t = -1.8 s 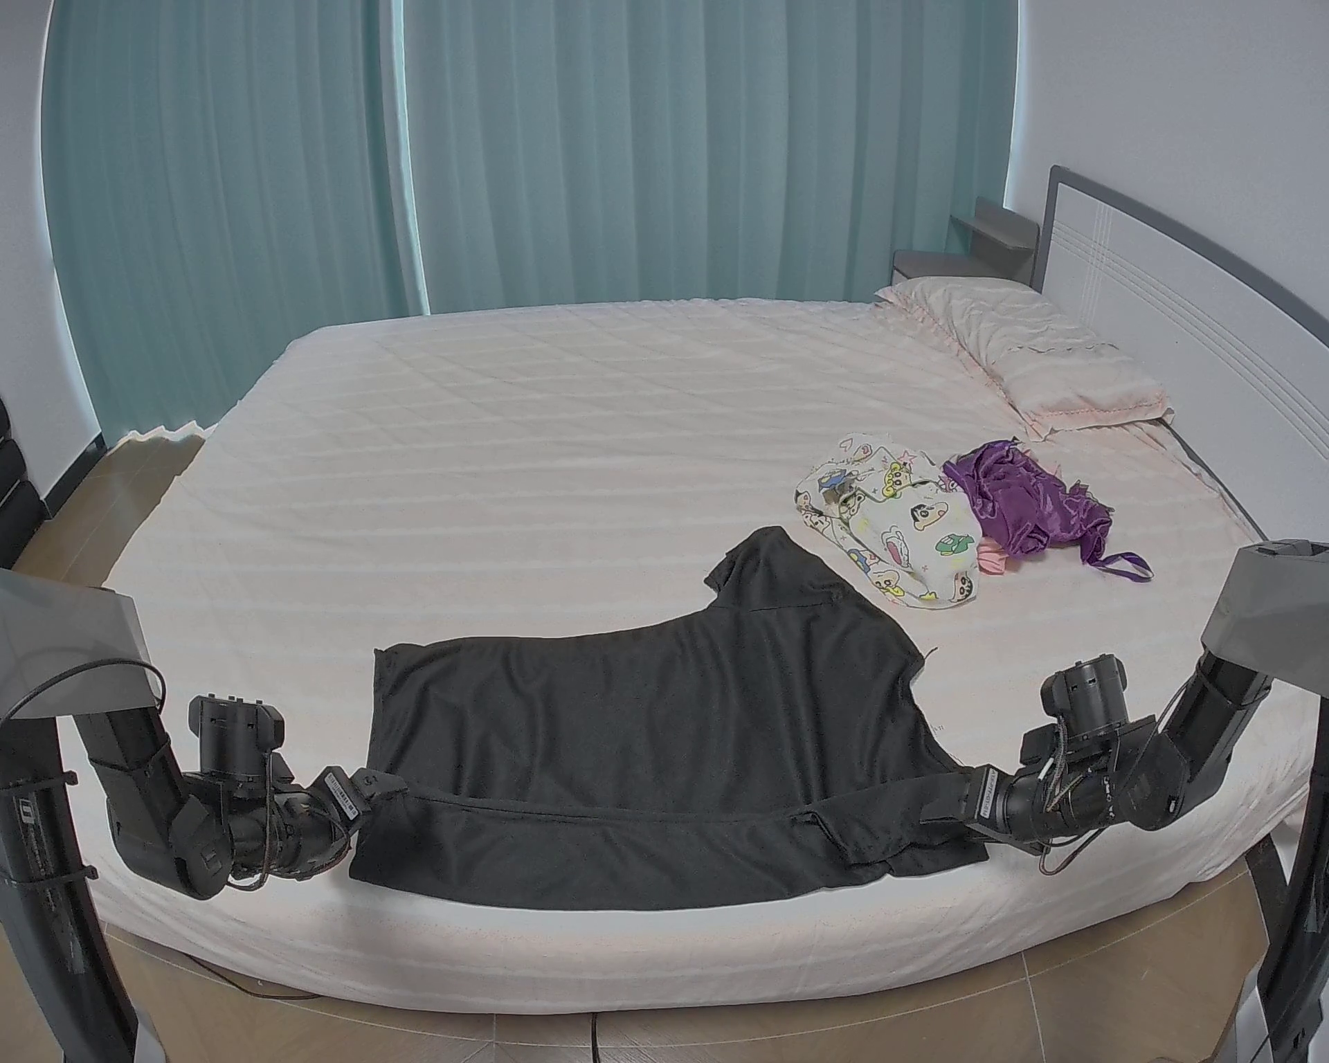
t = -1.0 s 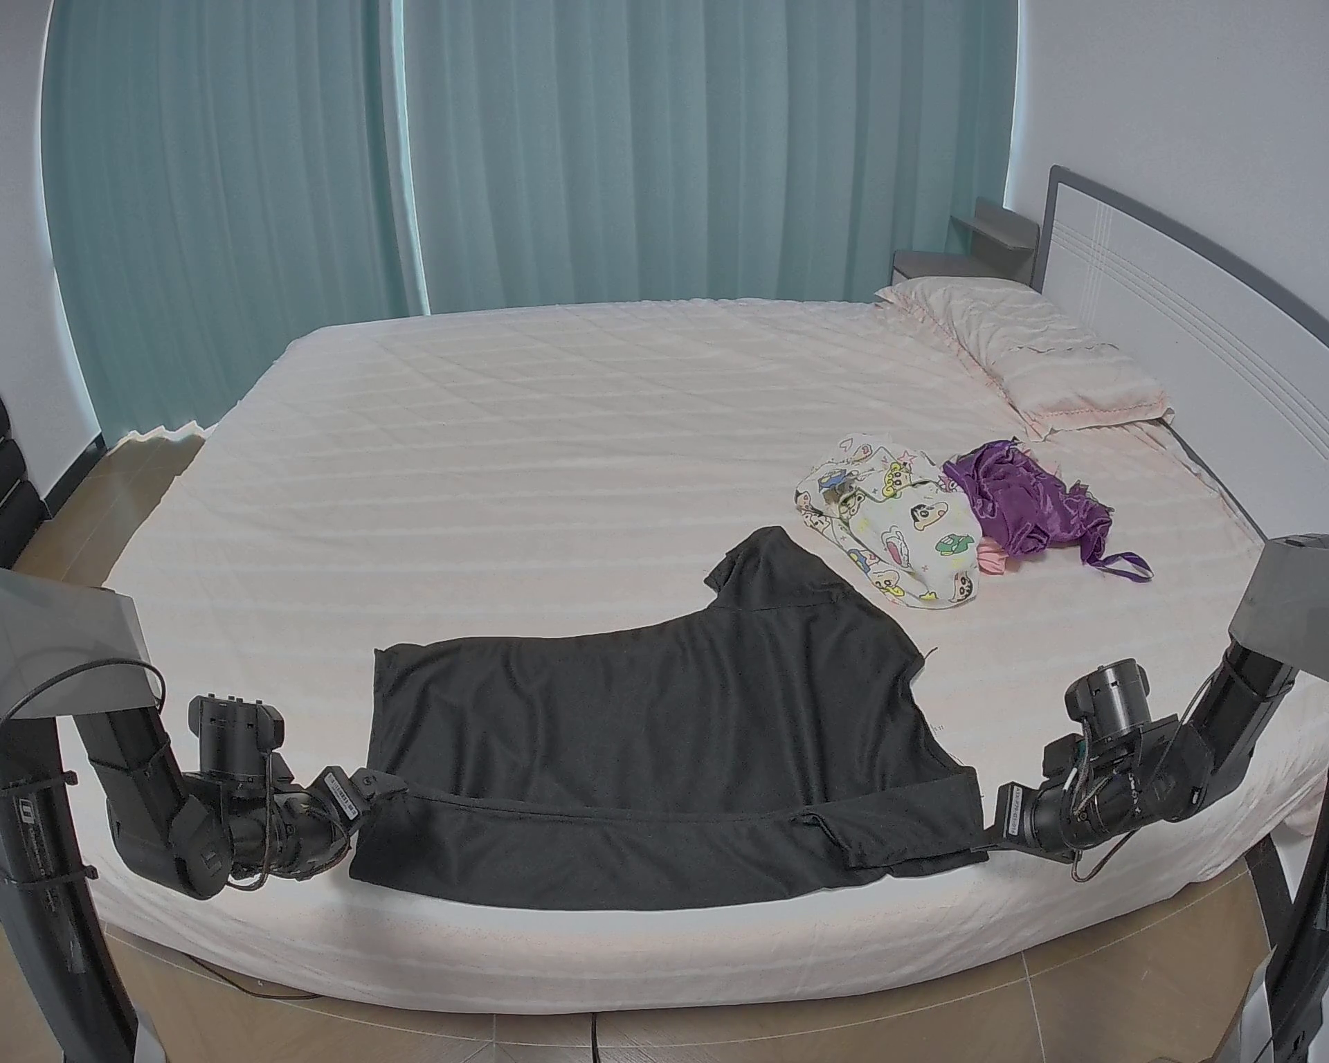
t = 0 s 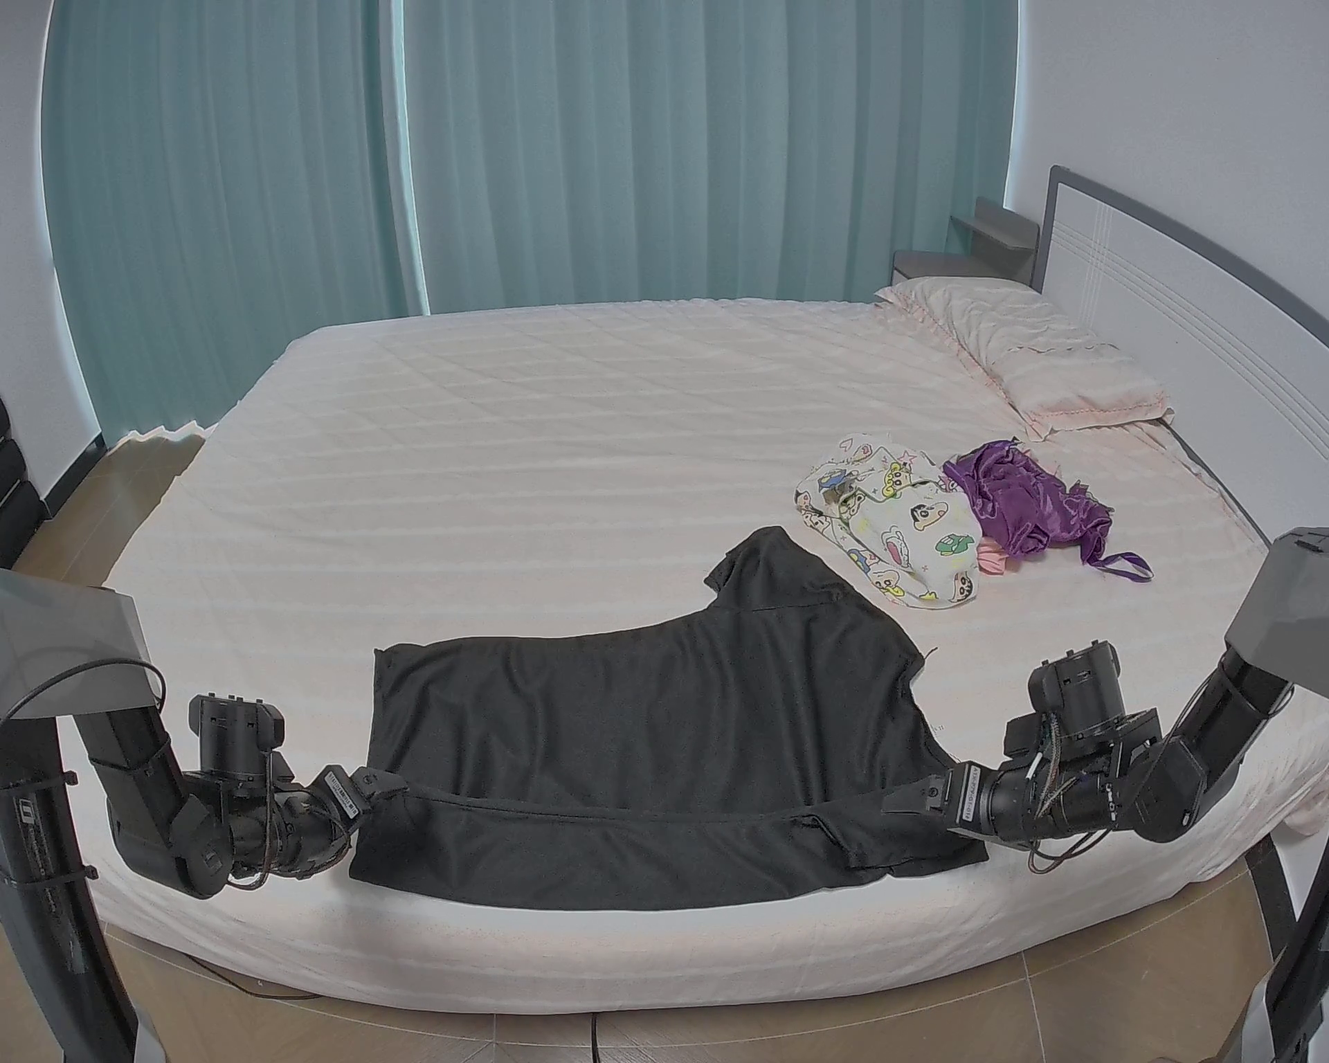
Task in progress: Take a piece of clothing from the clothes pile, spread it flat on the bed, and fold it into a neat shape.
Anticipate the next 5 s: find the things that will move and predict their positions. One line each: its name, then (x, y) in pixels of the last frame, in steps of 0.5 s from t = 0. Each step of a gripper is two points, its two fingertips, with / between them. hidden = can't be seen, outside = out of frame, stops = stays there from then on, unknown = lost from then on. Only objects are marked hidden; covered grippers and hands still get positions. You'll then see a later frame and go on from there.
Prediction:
robot's left gripper: (347, 841)/(401, 786) (342, 844)/(405, 800) (361, 861)/(417, 832) (362, 869)/(367, 867) (323, 879)/(391, 857) (331, 789)/(404, 759) (367, 792)/(440, 775) (384, 798)/(435, 786) (391, 793)/(395, 792) (384, 779)/(388, 778) (365, 785)/(412, 768)
robot's right gripper: (889, 803)/(962, 827) (887, 812)/(962, 835) (887, 813)/(962, 835) (889, 816)/(964, 838) (890, 816)/(966, 838) (893, 810)/(968, 832) (893, 813)/(969, 834) (901, 808)/(975, 830) (925, 768)/(994, 786) (905, 774)/(972, 786) (903, 785)/(969, 797)

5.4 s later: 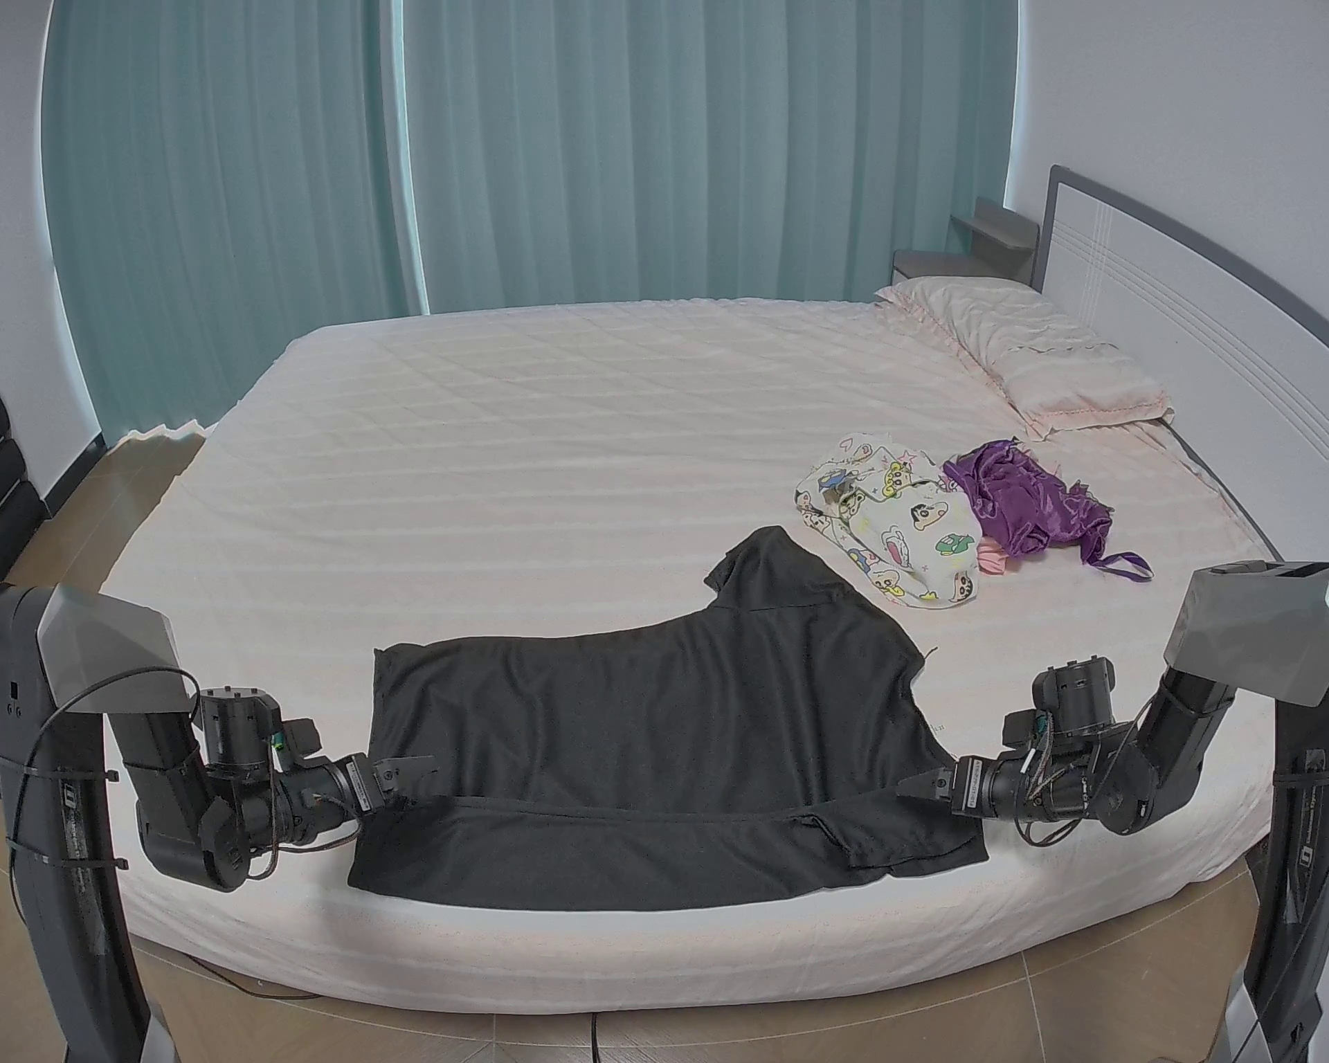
robot's left gripper: (373, 785)/(431, 762) (379, 782)/(436, 763) (378, 786)/(440, 775) (398, 788)/(419, 785) (389, 787)/(393, 786) (386, 790)/(389, 789) (385, 789)/(389, 789) (359, 772)/(416, 760) (380, 787)/(446, 790) (410, 803)/(419, 804) (390, 795)/(394, 795)
robot's right gripper: (901, 786)/(967, 798) (903, 788)/(968, 801) (903, 787)/(968, 799) (902, 778)/(967, 790) (902, 779)/(967, 791) (937, 780)/(940, 781) (954, 764)/(957, 765) stops

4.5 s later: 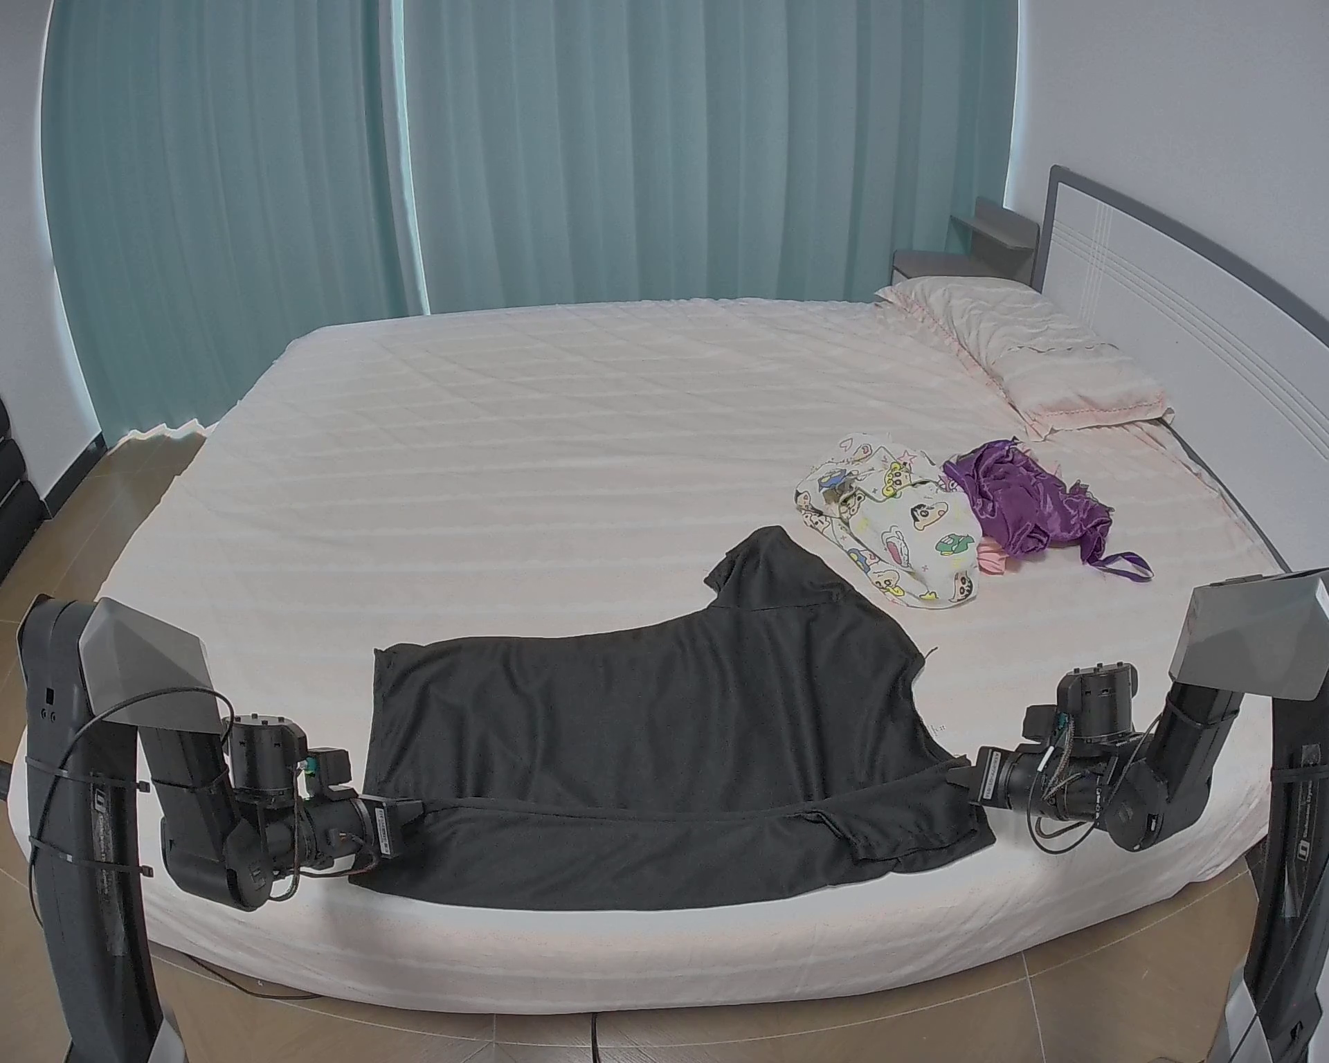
black T-shirt: (679, 752) (679, 750) (679, 749) (679, 747) (679, 747) (679, 747) (681, 788) (683, 839) (683, 860) stops
robot's left gripper: (410, 803)/(419, 804) (390, 795)/(394, 795) (360, 789)/(363, 789) (346, 790)/(349, 790) (346, 787)/(350, 786) (343, 765)/(346, 764) (345, 772)/(348, 770) (344, 771)/(347, 769) (331, 783)/(362, 761) (320, 790)/(372, 753) (320, 788)/(370, 749)
robot's right gripper: (951, 773)/(955, 774) (953, 765)/(956, 765) (954, 751)/(957, 751) (955, 737)/(958, 738) (944, 731)/(951, 732) (957, 711)/(1015, 728) (984, 724)/(1040, 748) stops

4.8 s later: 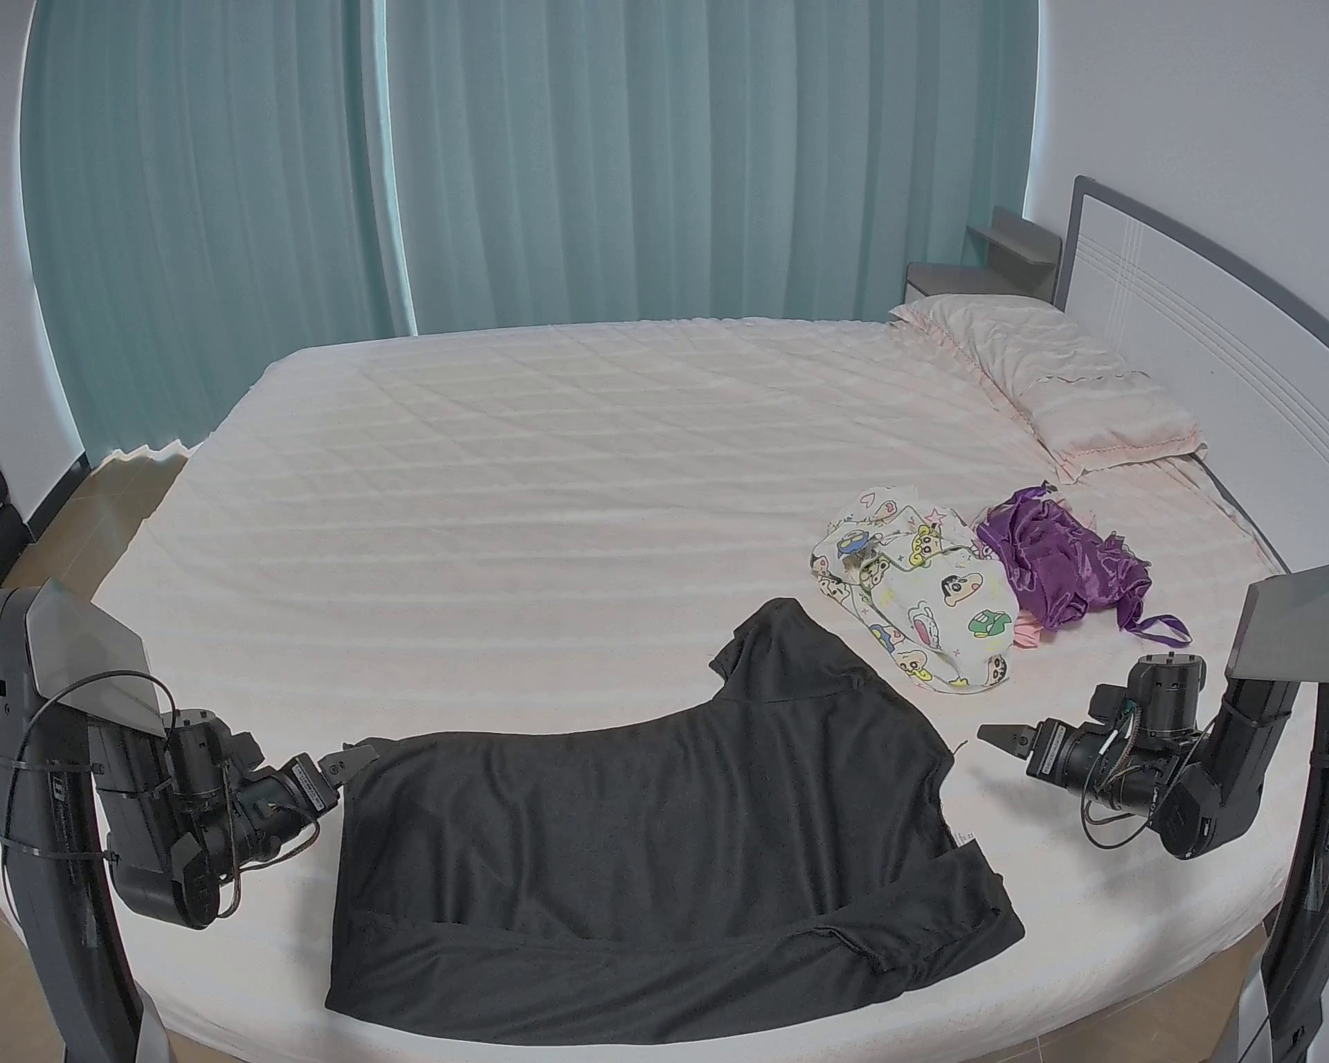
robot's left gripper: (320, 791)/(370, 752) (315, 759)/(367, 721) (332, 758)/(394, 731) (326, 783)/(391, 754) (360, 753)/(365, 751) (353, 746)/(357, 743) (333, 738)/(337, 734) (333, 740)/(338, 737) (333, 740)/(337, 737) (332, 734)/(336, 731) (328, 720)/(332, 717)
robot's right gripper: (982, 729)/(1038, 752) (982, 729)/(1038, 752) (973, 738)/(1031, 760) (973, 738)/(1030, 760) (958, 726)/(1016, 745) (881, 659)/(944, 676) (827, 673)/(893, 681) (809, 675)/(871, 683) (846, 679)/(851, 680) (871, 645)/(874, 645) (874, 639)/(878, 639)

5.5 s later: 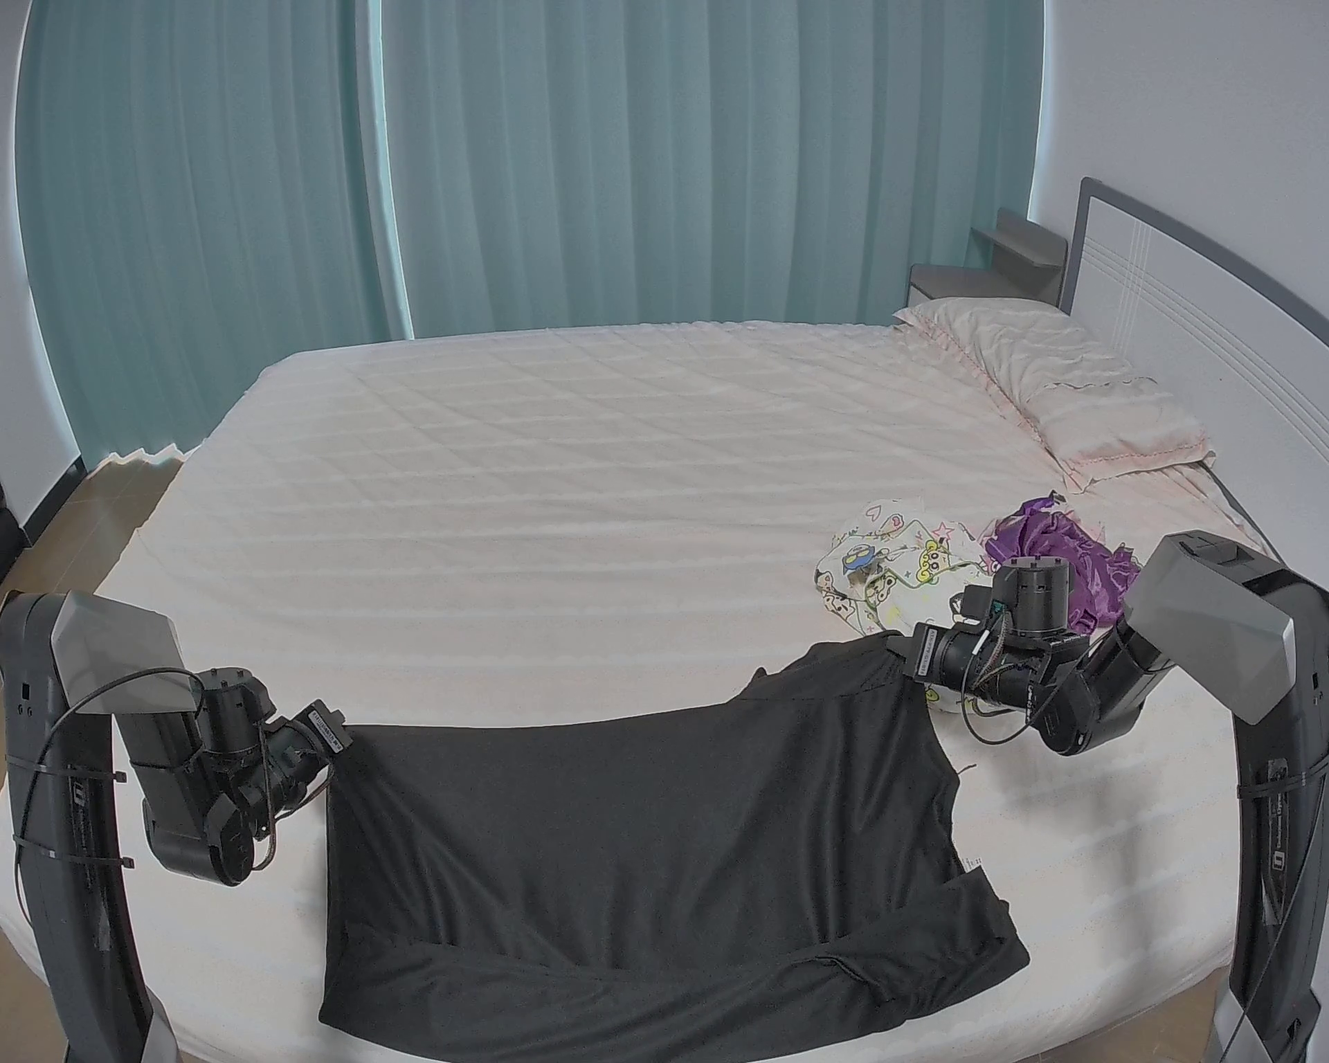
black T-shirt: (681, 874) (679, 876) (677, 890) (674, 914) (673, 929) (673, 934) (673, 936) (673, 936) (671, 916) (671, 890) (671, 887)
robot's left gripper: (333, 719)/(338, 716) (319, 716)/(323, 713) (312, 737)/(316, 734) (313, 781)/(317, 778) (321, 855)/(326, 852) (328, 885)/(333, 883) (312, 906)/(357, 891) (284, 882)/(334, 843) (306, 856)/(344, 801) (317, 878)/(355, 822) (318, 879)/(356, 824)
robot's right gripper: (893, 641)/(896, 641) (911, 654)/(914, 655) (928, 691)/(931, 691) (942, 740)/(945, 740) (952, 814)/(956, 813) (962, 870)/(965, 869) (939, 890)/(990, 876) (959, 809)/(1014, 809) (896, 796)/(948, 807) (878, 787)/(930, 798) (892, 782)/(923, 790)

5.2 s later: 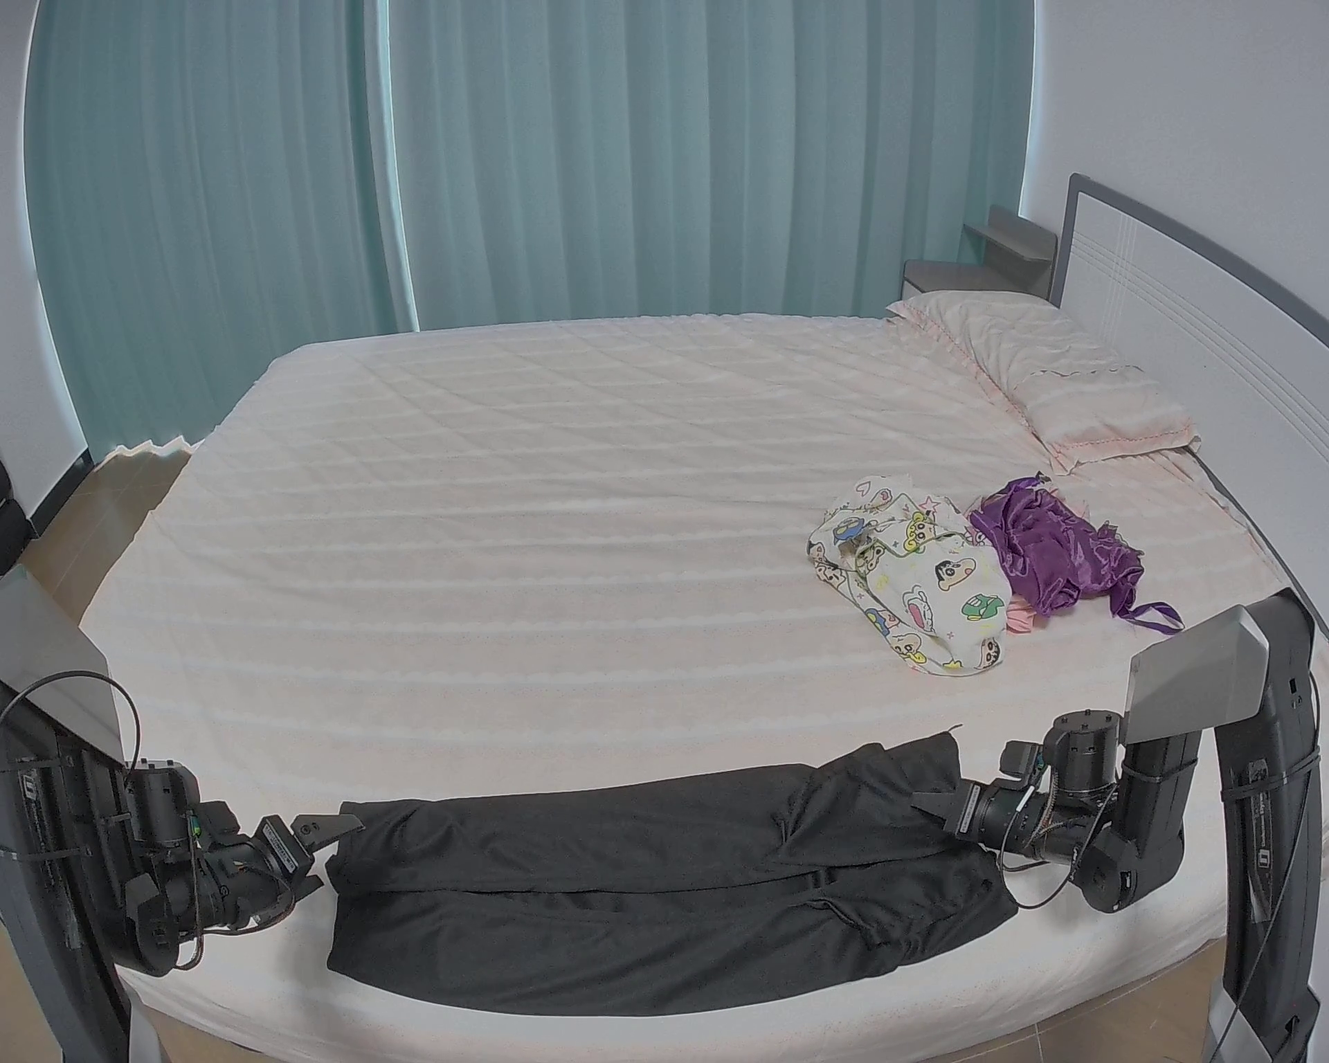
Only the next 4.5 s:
robot's right gripper: (915, 796)/(918, 796) (934, 807)/(937, 808) (929, 814)/(953, 818) (896, 766)/(954, 774) (803, 750)/(880, 738) (770, 793)/(848, 758) (805, 790)/(809, 788) (794, 763)/(798, 761) (748, 775)/(813, 747) (818, 728)/(898, 741)

